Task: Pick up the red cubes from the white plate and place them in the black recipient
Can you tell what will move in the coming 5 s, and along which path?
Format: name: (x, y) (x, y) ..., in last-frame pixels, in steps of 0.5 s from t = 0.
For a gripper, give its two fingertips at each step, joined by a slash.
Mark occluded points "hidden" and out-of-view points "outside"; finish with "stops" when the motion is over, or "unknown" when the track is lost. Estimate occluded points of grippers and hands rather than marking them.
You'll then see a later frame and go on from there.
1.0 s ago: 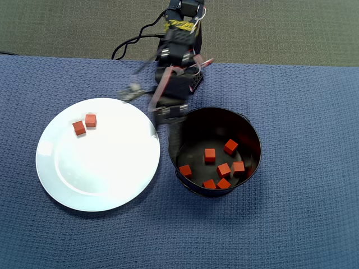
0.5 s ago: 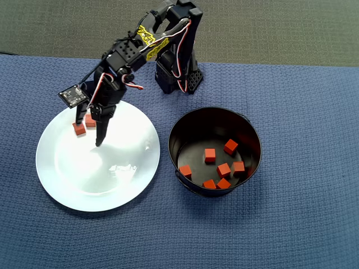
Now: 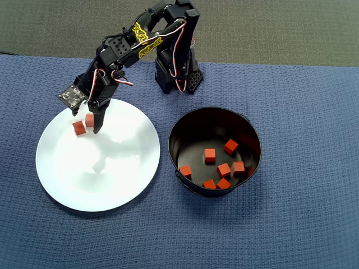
red cube: (79, 128) (79, 128) (79, 128) (79, 128) (79, 128) (80, 130) (99, 133) (143, 132) (186, 132) (230, 158) (239, 161)
gripper: (73, 120)/(87, 132) (76, 125)/(88, 136) (73, 124)/(82, 135) (67, 118)/(73, 129) (64, 122)/(69, 133) (74, 130)/(79, 140) (80, 133)/(81, 135) (80, 127)/(81, 129) (174, 127)/(174, 129) (159, 133)/(175, 148) (116, 133)/(124, 146)

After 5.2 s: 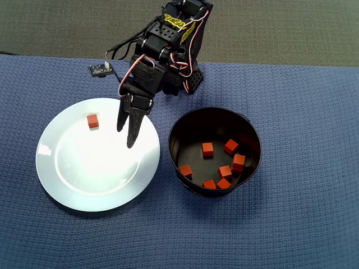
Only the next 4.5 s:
red cube: (93, 121) (93, 121) (93, 121) (93, 121) (93, 121) (92, 121) (91, 120) (88, 111) (132, 118) (189, 156)
gripper: (119, 135)/(126, 148) (93, 119)/(98, 132) (73, 107)/(77, 121) (79, 111)/(81, 123) (96, 121)/(99, 130) (95, 121)/(98, 130) (87, 121)/(90, 130) (84, 117)/(85, 119) (109, 114)/(109, 116) (203, 136)/(205, 140)

